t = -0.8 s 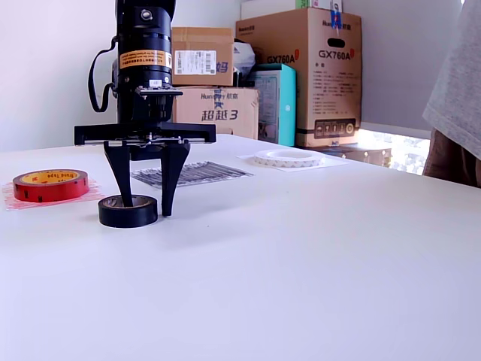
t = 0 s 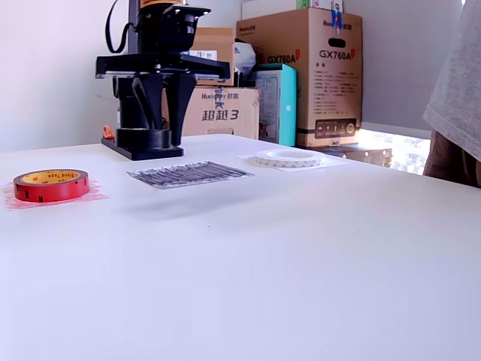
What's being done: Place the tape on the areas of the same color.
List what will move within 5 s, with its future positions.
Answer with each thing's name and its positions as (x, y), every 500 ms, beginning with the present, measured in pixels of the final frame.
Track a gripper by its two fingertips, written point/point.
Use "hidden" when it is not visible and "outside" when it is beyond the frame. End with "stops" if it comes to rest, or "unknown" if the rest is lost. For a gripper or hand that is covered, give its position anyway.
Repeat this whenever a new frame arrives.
black tape roll: (144, 138) (213, 111) (192, 138) (187, 144) (187, 149) (188, 153) (189, 159) (191, 165) stops
black robot gripper: (160, 144)/(176, 145) (224, 117)/(235, 116) (199, 144)/(210, 143) (195, 150)/(205, 148) (195, 153)/(206, 152) (194, 156)/(206, 155) (189, 156)/(207, 155) (184, 156)/(208, 155) (185, 138)/(212, 138) (195, 91)/(222, 96) (196, 36)/(208, 34)

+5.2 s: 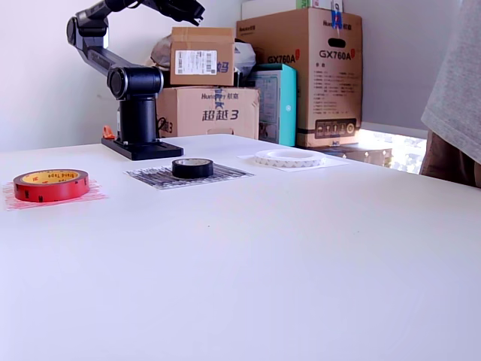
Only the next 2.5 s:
black robot gripper: (196, 14)/(203, 10) (194, 14)/(200, 12) (192, 14)/(198, 14) (195, 37)/(200, 37) (194, 52)/(200, 52) (194, 60)/(199, 60)

